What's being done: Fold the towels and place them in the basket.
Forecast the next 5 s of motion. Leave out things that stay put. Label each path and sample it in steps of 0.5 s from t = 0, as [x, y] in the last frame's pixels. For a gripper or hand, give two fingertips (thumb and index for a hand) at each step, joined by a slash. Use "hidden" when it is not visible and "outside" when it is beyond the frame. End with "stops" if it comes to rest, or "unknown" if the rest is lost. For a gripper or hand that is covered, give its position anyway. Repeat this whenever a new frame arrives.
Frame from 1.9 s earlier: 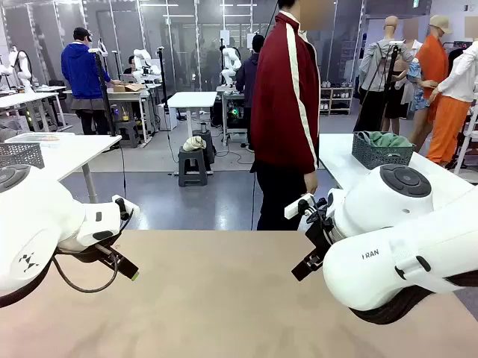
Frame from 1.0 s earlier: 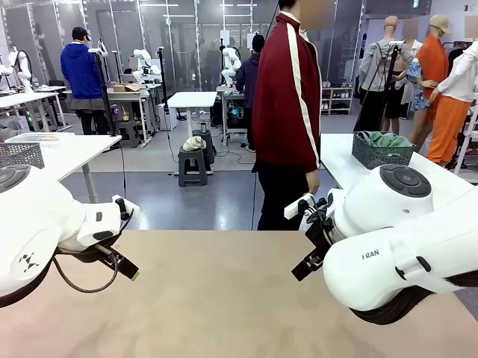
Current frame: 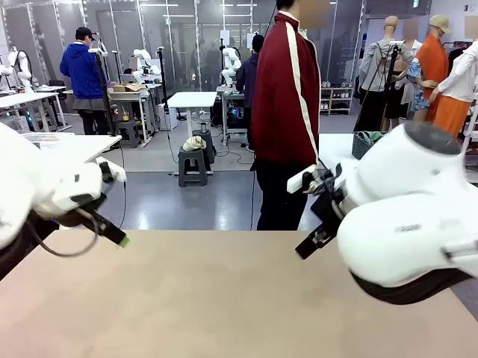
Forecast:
green towel: [385, 142] [385, 142] [385, 142] [385, 142] [385, 142] [385, 142] [385, 142] [385, 142] [385, 142] [383, 140] [369, 132]
dark gray perforated basket: [382, 151] [382, 151] [382, 151] [382, 151] [382, 151] [382, 151] [382, 151] [382, 151] [382, 151] [380, 150] [365, 141]
hand on the left: [317, 186]/[309, 194] [314, 187]/[304, 194] [312, 187]/[301, 194] [313, 187]/[302, 193] [311, 187]/[300, 193] [310, 184]/[299, 190] [310, 181]/[299, 187] [317, 171]/[308, 178] [358, 146]/[357, 156] [393, 140]/[395, 151] [376, 133]/[378, 143]
robot's left gripper: [125, 244]/[101, 228] [66, 199]/[47, 185] [45, 193]/[30, 179] [45, 193]/[29, 179] [19, 127]/[6, 113] outside outside stops
robot's right gripper: [326, 235]/[300, 255] [377, 185]/[345, 207] [401, 171]/[368, 194] [402, 170]/[368, 193] [441, 104]/[405, 127] outside/[473, 36] outside outside stops

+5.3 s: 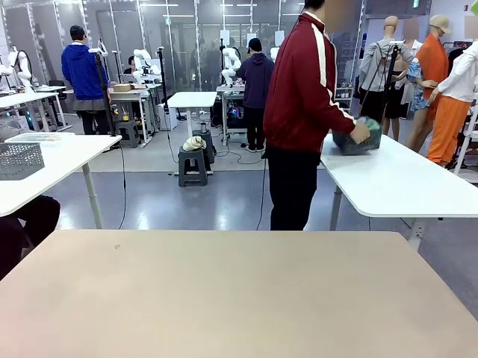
white towel: hidden hidden hidden [357, 122] hidden [351, 132] [350, 134] [350, 134] [349, 133] [348, 133] [349, 112]
green towel: [361, 128] [367, 110] [351, 126] [341, 139] [341, 139] hidden [341, 139] stops
dark gray perforated basket: [357, 136] [372, 108] [375, 99] [376, 105] [372, 140] [390, 170] [426, 177] [435, 179] stops
gray plastic stool: [9, 245] [9, 245] [9, 245] [9, 245] [11, 244] [22, 244] [32, 249] [47, 246] stops
hand on the left: [366, 129]/[368, 138] [377, 103]/[382, 108] [380, 95]/[387, 98] [381, 100]/[387, 105] [381, 130]/[385, 139] [387, 163]/[390, 174] [323, 188]/[320, 198] [279, 192]/[274, 200] [332, 185]/[325, 194] [341, 173]/[334, 182] [348, 158]/[343, 168]
hand on the right: outside [352, 93]/[357, 96] [351, 88]/[357, 90] [355, 93]/[360, 96] [357, 113]/[361, 117] outside [390, 154]/[407, 158] [381, 160]/[393, 157] [348, 142]/[357, 138] [338, 127]/[344, 129] [353, 95]/[358, 94]

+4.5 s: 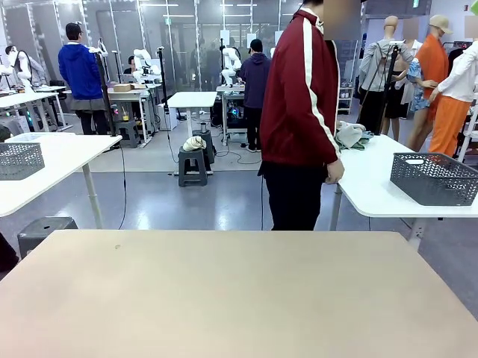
white towel: [348, 133] [349, 112] [336, 126] [308, 173] [273, 186] [227, 181] [225, 255] [223, 300] stops
hand on the left: [341, 173]/[334, 182] [348, 158]/[343, 168] [344, 141]/[342, 153] [300, 147]/[297, 157] [226, 171]/[223, 179] [157, 124]/[155, 136] [164, 201]/[166, 215] [171, 238]/[171, 253] [195, 212]/[196, 225] [225, 195]/[235, 206] outside
hand on the right: [338, 127]/[344, 129] [353, 95]/[358, 94] [350, 93]/[353, 93] [324, 132]/[327, 137] [305, 153]/[307, 161] [297, 110]/[295, 122] [287, 204]/[290, 211] [294, 240]/[305, 247] [303, 200]/[315, 210] [288, 183]/[291, 192] outside
robot's left gripper: outside outside outside outside outside outside outside outside outside outside [70, 123]/[79, 105]
robot's right gripper: outside outside outside outside outside outside outside outside outside outside/[464, 27] [373, 109]/[359, 143]

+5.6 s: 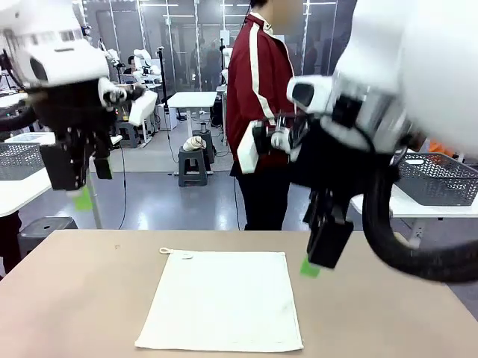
green towel: hidden hidden hidden hidden [333, 134] [362, 135] [362, 151] [353, 160] stops
hand on the left: outside outside outside outside outside [381, 109]/[379, 119] [359, 137]/[355, 147] [338, 152]/[333, 161] [357, 150]/[354, 159] [378, 152]/[374, 162] [375, 159]/[370, 167]
hand on the right: outside outside outside outside [332, 117]/[339, 118] [358, 102]/[366, 101] [340, 123]/[346, 125] outside outside outside outside
robot's left gripper: [86, 207]/[109, 180] [82, 222]/[104, 189] [85, 225]/[107, 192] [102, 299]/[126, 255] [115, 355]/[134, 308] outside/[141, 321] [132, 355]/[148, 313] [132, 354]/[147, 313] [131, 355]/[147, 313] outside/[148, 320] outside/[147, 329]
robot's right gripper: [309, 229]/[305, 276] [310, 242]/[312, 290] [310, 243]/[312, 291] [308, 279]/[312, 328] [295, 304]/[300, 349] [283, 324]/outside [280, 336]/outside [288, 336]/outside [289, 335]/outside [293, 333]/outside [293, 333]/outside

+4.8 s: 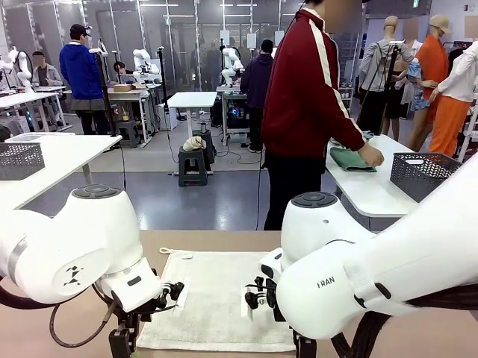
white towel: [222, 301] [222, 301] [222, 301] [222, 301] [221, 301] [220, 298] [220, 295] [220, 291] [221, 284] stops
green towel: [352, 159] [350, 160] [343, 157] [343, 151] [345, 157] [344, 156] [344, 155] [344, 154] hidden hidden hidden
hand on the left: [382, 157]/[376, 166] [364, 161]/[361, 169] [354, 158]/[350, 166] [346, 156]/[343, 166] [346, 156]/[341, 167] [350, 155]/[345, 165] [353, 155]/[349, 164] [355, 154]/[352, 163] outside outside outside
hand on the right: outside outside outside [343, 137]/[349, 137] [344, 151]/[350, 153] outside outside outside outside outside outside
robot's left gripper: outside/[148, 326] outside/[147, 330] outside/[145, 335] [141, 348]/[143, 343] [142, 347]/[143, 344] [142, 336]/[144, 333] [137, 325]/[138, 322] [136, 319]/[137, 316] [139, 282]/[140, 280] [146, 270]/[147, 267] [147, 270]/[147, 268]
robot's right gripper: [294, 333]/outside [291, 331]/outside [290, 338]/outside [290, 348]/[290, 351] [290, 347]/[290, 348] [289, 344]/[289, 346] [294, 331]/[294, 333] [294, 320]/[294, 321] [292, 287]/[292, 289] [289, 273]/[289, 274] [289, 273]/[289, 275]

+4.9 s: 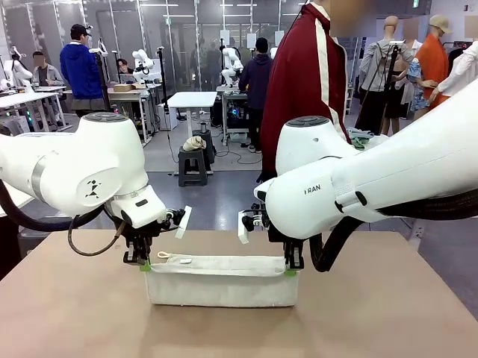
robot's left gripper: [146, 270]/[147, 268] [150, 266]/[151, 264] [159, 261]/[159, 259] [160, 257]/[161, 256] [162, 264]/[164, 261] [161, 260]/[166, 247] [147, 243]/[153, 229] [122, 242]/[130, 227] [125, 251]/[133, 235] [123, 240]/[130, 224] [110, 234]/[117, 218]
robot's right gripper: [289, 274]/[289, 275] [288, 266]/[288, 268] [286, 260]/[286, 261] [282, 259]/[283, 260] [280, 260]/[281, 262] [282, 250]/[284, 264] [284, 229]/[284, 244] [293, 223]/[277, 228] [288, 232]/[265, 229] stops

